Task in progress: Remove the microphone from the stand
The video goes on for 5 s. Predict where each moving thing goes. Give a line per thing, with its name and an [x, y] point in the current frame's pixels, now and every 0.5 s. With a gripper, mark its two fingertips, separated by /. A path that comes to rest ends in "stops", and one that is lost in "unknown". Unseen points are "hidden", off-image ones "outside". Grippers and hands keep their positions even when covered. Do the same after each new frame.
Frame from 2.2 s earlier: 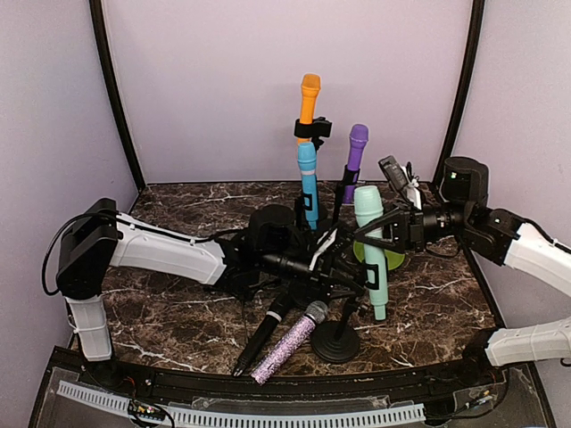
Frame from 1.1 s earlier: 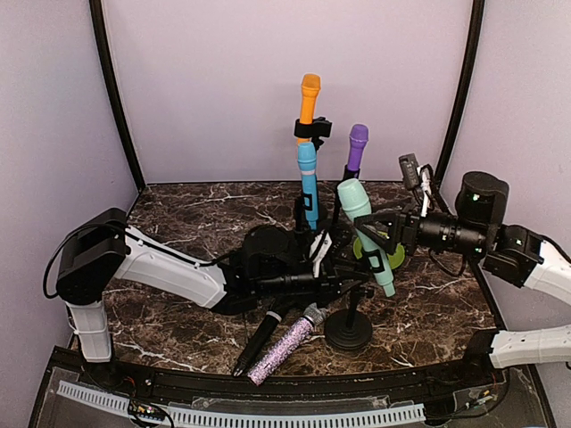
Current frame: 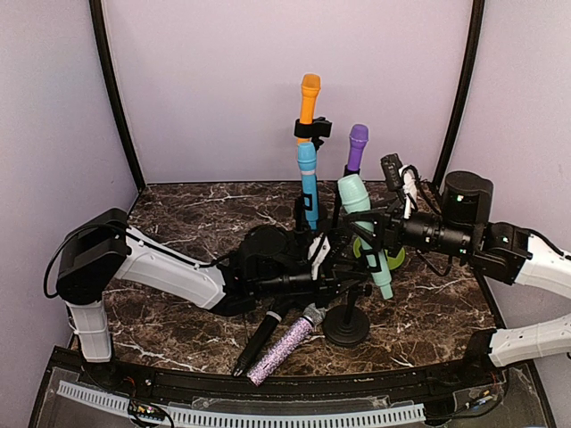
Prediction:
mint green microphone: [366, 235] [364, 231] [362, 230] [360, 230] [360, 226] [362, 224] [364, 221] [365, 219] [363, 217] [360, 215] [359, 211]
black round-base stand with jointed clip: [353, 303] [350, 302] [348, 302] [347, 302] [346, 300] [344, 300] [342, 299] [339, 299] stops
pink glitter microphone: [285, 344] [282, 344] [279, 344] [279, 344] [277, 345] stops
robot's left gripper: [362, 269]/[366, 278] [359, 266]/[363, 275] [357, 266]/[361, 276] [357, 269]/[361, 279] [356, 265]/[360, 275] [355, 265]/[359, 274] [354, 263]/[359, 273] [353, 262]/[358, 271] stops
robot's right gripper: [346, 216]/[355, 210] [348, 207]/[359, 203] [341, 213]/[350, 205] [340, 217]/[347, 208] [342, 205]/[352, 200] [344, 203]/[354, 198] [346, 199]/[356, 195] [350, 194]/[361, 191] [346, 195]/[355, 191] [342, 195]/[351, 190] [343, 188]/[352, 184]

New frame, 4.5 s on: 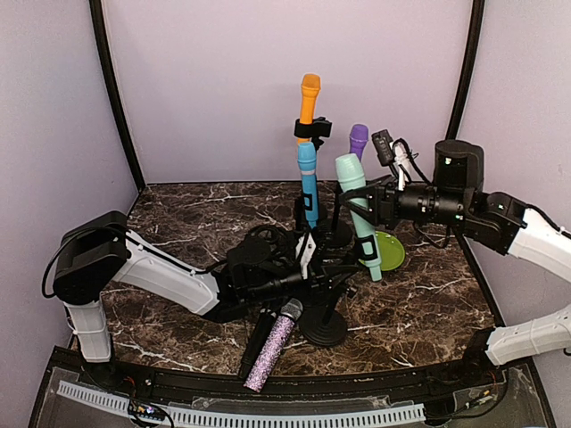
mint green microphone: [360, 215] [358, 211] [358, 207] [360, 175] [362, 143] [376, 145] [398, 180] [408, 226] [413, 263] [412, 283] [409, 293]
black round-base stand with jointed clip: [338, 298] [337, 297] [336, 296] [337, 303] [338, 310] [339, 313] [341, 312] [347, 314] [344, 317] stops
robot's left gripper: [352, 262]/[357, 272] [351, 260]/[356, 270] [350, 260]/[355, 269] [350, 260]/[355, 269] [352, 268]/[356, 278] [354, 288]/[357, 299] [358, 286]/[361, 297] [365, 287]/[368, 296] [353, 292]/[357, 308] [344, 277]/[350, 303] [325, 236]/[336, 267]
robot's right gripper: [342, 195]/[350, 190] [342, 188]/[352, 184] [341, 185]/[351, 181] [338, 182]/[348, 179] [329, 157]/[338, 152] [358, 96]/[369, 95] [386, 156]/[399, 157] [398, 204]/[409, 206] [408, 241]/[419, 245] [407, 263]/[418, 268] [406, 273]/[416, 279]

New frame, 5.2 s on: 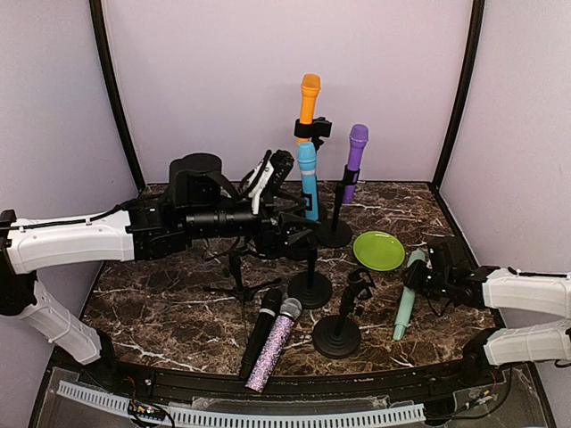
blue microphone: [309, 185] [309, 185] [309, 185] [309, 185] [308, 185] [313, 189] [329, 197] [351, 211] [366, 236] [370, 239] [378, 241]
black round-base stand with ring clip: [301, 230] [301, 230] [301, 230] [301, 230] [301, 231] [308, 236] [328, 248] [350, 262] [362, 285] stops
robot's left gripper: [306, 204]/[319, 227] [304, 195]/[320, 213] [290, 165]/[310, 177] [297, 179]/[319, 182] [306, 176]/[319, 177] [310, 179]/[319, 181] [331, 187]/[335, 192] [358, 199]/[357, 205] [375, 229]/[372, 236] [376, 227]/[372, 238] [370, 216]/[371, 233]
robot's right gripper: [405, 273]/[415, 279] [401, 270]/[415, 279] [400, 266]/[417, 277] [405, 249]/[426, 265] [406, 250]/[427, 265] [407, 250]/[428, 265] [408, 251]/[429, 266] [405, 239]/[427, 251] [396, 221]/[413, 229] [392, 209]/[402, 212] [389, 200]/[403, 202]

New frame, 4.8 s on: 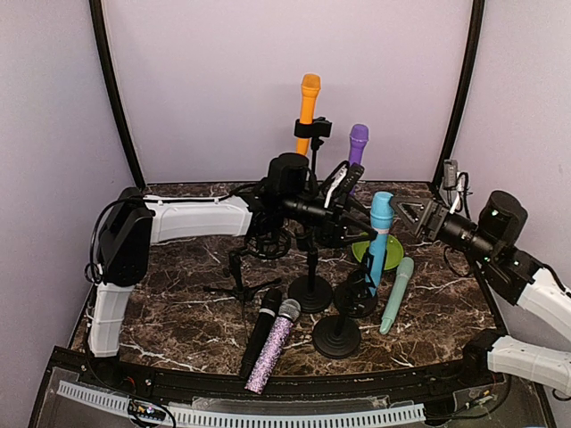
blue microphone: [377, 242] [379, 240] [382, 240] [380, 238] [373, 224] [377, 217] [382, 215] [387, 218] [393, 222] stops
black round-base stand with ring clip: [359, 286] [359, 286] [361, 286] [359, 284] [347, 274] [353, 271] [357, 271] [360, 274] [362, 276] stops
robot's left gripper: [375, 221]/[374, 236] [356, 194]/[363, 213] [345, 203]/[355, 221] [357, 217]/[358, 237] [359, 236]/[360, 256] [367, 244]/[367, 252] [370, 242]/[371, 250] [373, 238]/[377, 245] [375, 246]/[379, 254] stops
robot's right gripper: [391, 201]/[403, 203] [373, 201]/[392, 202] [373, 203]/[387, 203] [365, 207]/[374, 200] [360, 198]/[363, 188] [363, 191]/[365, 180] [370, 183]/[379, 167] [384, 178]/[404, 170] [373, 180]/[394, 179] [376, 188]/[396, 188] [380, 192]/[395, 190]

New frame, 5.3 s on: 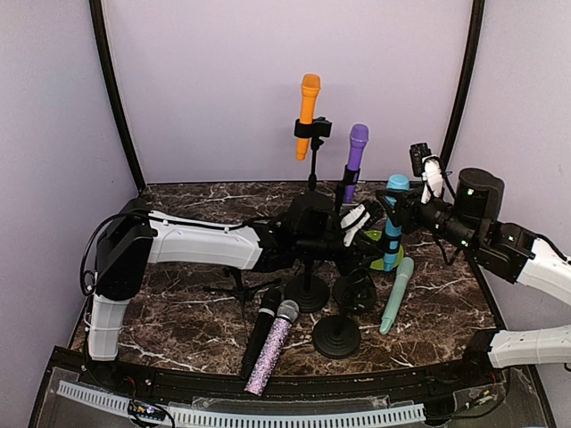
blue microphone: [393, 222] [393, 227] [393, 232] stops
robot's left gripper: [377, 247]/[381, 254] [381, 253]/[385, 261] [378, 258]/[381, 266] stops
robot's right gripper: [376, 193]/[391, 188] [376, 203]/[390, 195] [378, 203]/[394, 198] [381, 201]/[397, 198] [381, 208]/[396, 202] [381, 208]/[395, 202] [385, 202]/[400, 199] [386, 201]/[401, 199] [387, 205]/[402, 201] [384, 209]/[398, 203] [382, 210]/[395, 203]

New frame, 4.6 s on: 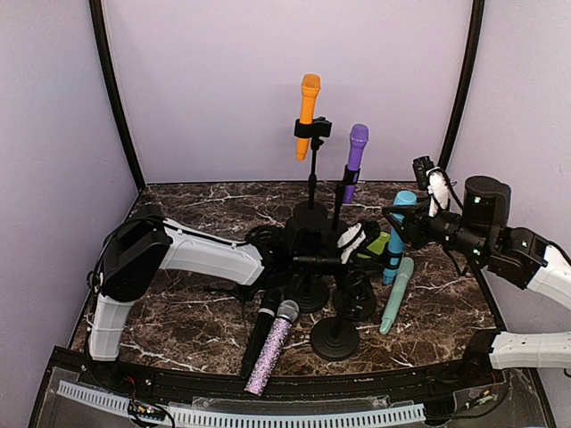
blue microphone: [397, 237] [395, 235] [395, 233] [394, 231] [394, 228] [393, 227] [393, 229] [393, 228] [393, 223] [393, 220] [397, 219]
robot's right gripper: [383, 210]/[397, 203] [381, 208]/[395, 202] [383, 202]/[398, 198] [383, 197]/[399, 194] [384, 194]/[400, 191] [376, 201]/[390, 193] [374, 206]/[385, 195] [375, 205]/[386, 195] [379, 193]/[394, 187] [381, 187]/[396, 183] [383, 187]/[397, 181]

